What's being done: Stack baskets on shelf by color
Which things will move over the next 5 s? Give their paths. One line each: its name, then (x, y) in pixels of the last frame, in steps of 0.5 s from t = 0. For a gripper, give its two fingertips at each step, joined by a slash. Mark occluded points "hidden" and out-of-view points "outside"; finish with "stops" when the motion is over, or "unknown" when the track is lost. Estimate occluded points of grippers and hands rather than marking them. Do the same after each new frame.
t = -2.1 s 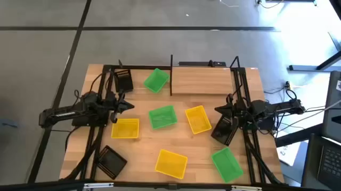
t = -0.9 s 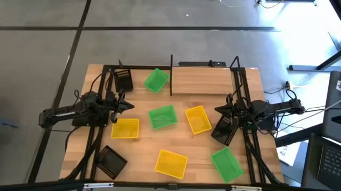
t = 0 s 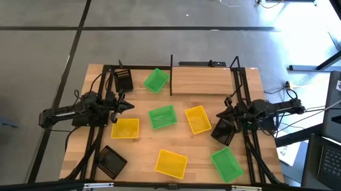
yellow plastic basket: (198, 119) (198, 119) (198, 119) (198, 119) (198, 119) (199, 120) (202, 121) (203, 121) (202, 115) (209, 99) (215, 84)
robot's left gripper: (134, 107)/(134, 107) (134, 107)/(134, 107) (134, 107)/(134, 107) (133, 107)/(133, 107) (132, 104)/(132, 104) (137, 105)/(137, 105) (141, 108)/(141, 108) (141, 108)/(141, 108) (142, 106)/(142, 106) (142, 102)/(142, 102) (142, 101)/(142, 101)
robot's right gripper: (216, 115)/(216, 115) (218, 92)/(218, 92) (217, 104)/(217, 104) (212, 109)/(213, 107) (204, 110)/(207, 107) (203, 112)/(205, 110) (202, 112)/(205, 109) (201, 112)/(201, 112) (200, 104)/(200, 104) (210, 86)/(210, 86) (216, 73)/(216, 73)

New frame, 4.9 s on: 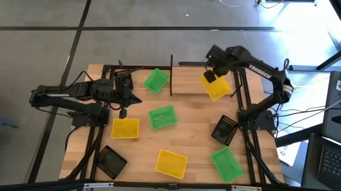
yellow plastic basket: (215, 85) (216, 81) (217, 79) (218, 79) (217, 79) (217, 79) (217, 79) (218, 79) (221, 78) stops
robot's left gripper: (142, 101)/(142, 101) (146, 94)/(146, 94) (150, 88)/(150, 88) stops
robot's right gripper: (217, 73)/(217, 73) (221, 73)/(221, 73) (224, 73)/(224, 73) (225, 72)/(225, 72) (224, 72)/(226, 72) (220, 68)/(222, 67) (201, 75)/(201, 75) (201, 79)/(201, 79) (212, 78)/(212, 78) (207, 76)/(207, 76) (203, 82)/(203, 82)

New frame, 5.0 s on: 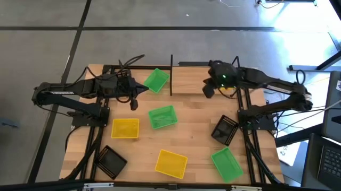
robot's left gripper: (149, 89)/(149, 89) (143, 89)/(143, 89) (138, 103)/(138, 103) (142, 109)/(142, 109) (147, 111)/(148, 112) (154, 110)/(155, 111) (156, 114)/(156, 116) (158, 118)/(159, 120) (163, 122)/(164, 124) (167, 126)/(168, 128) (167, 125)/(168, 127)
robot's right gripper: (203, 82)/(203, 82) (198, 102)/(198, 102) (199, 106)/(199, 106) (199, 106)/(199, 106) (199, 106)/(199, 106) (199, 106)/(199, 106) (199, 105)/(199, 105) (199, 105)/(199, 105) (199, 105)/(199, 105) (201, 104)/(201, 104) (202, 104)/(202, 104)

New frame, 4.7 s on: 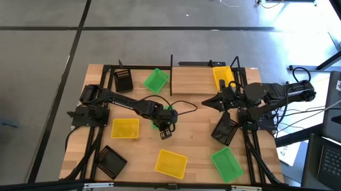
green plastic basket: (162, 117) (162, 117) (163, 117) (163, 118) (170, 111) (177, 104) (183, 93) (188, 81) (190, 79) stops
robot's left gripper: (167, 126)/(167, 128) (167, 125)/(167, 127) (166, 125)/(167, 127) (165, 126)/(165, 128) (164, 130)/(164, 130) (169, 117)/(169, 117) (173, 90)/(173, 90) (180, 79)/(180, 79) (183, 78)/(183, 78) (186, 79)/(186, 79) (186, 81)/(186, 81)
robot's right gripper: (202, 104)/(202, 104) (202, 104)/(202, 104) (202, 104)/(202, 104) (202, 104)/(202, 104) (202, 104)/(202, 104) (204, 104)/(204, 104) (209, 88)/(209, 88) (213, 78)/(214, 77) (207, 85)/(209, 82) (203, 82)/(205, 78) (202, 78)/(202, 77)

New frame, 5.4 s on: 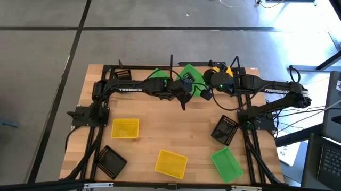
green plastic basket: (192, 81) (192, 82) (193, 83) (193, 84) (192, 83) (196, 79) (203, 74) (205, 74) (205, 75) (203, 77) (202, 77)
robot's left gripper: (187, 83)/(187, 83) (188, 82)/(186, 83) (188, 85)/(187, 87) (187, 90)/(186, 92) (188, 91)/(186, 93) (187, 90)/(186, 92) (182, 83)/(182, 86) (175, 80)/(175, 83) (173, 80)/(174, 83) (172, 80)/(172, 83) (169, 81)/(170, 83)
robot's right gripper: (202, 78)/(202, 78) (202, 78)/(202, 78) (202, 78)/(202, 77) (202, 77)/(202, 77) (203, 77)/(203, 77) (207, 74)/(207, 74) (214, 73)/(214, 73) (217, 75)/(217, 75) (213, 76)/(213, 76) (211, 79)/(211, 79) (212, 77)/(214, 77)

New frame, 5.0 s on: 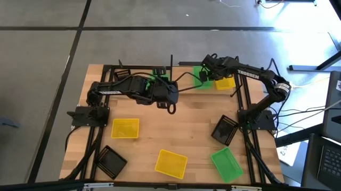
black plastic basket: (124, 81) (124, 81) (124, 81) (124, 81) (124, 81) (124, 81) (124, 80) (129, 77) (139, 70) (155, 94) (167, 115)
robot's left gripper: (169, 81)/(170, 83) (155, 73)/(157, 75) (143, 65)/(145, 66) (132, 75)/(134, 75) (132, 80)/(134, 80) (133, 82)/(135, 82) (132, 85)/(133, 85) (133, 85)/(133, 85) (135, 78)/(135, 78) (146, 102)/(146, 102) (157, 121)/(157, 121)
robot's right gripper: (212, 77)/(214, 77) (214, 72)/(217, 71) (213, 72)/(215, 70) (212, 74)/(214, 72) (210, 75)/(212, 73) (209, 73)/(211, 71) (208, 71)/(210, 69) (208, 70)/(210, 68) stops

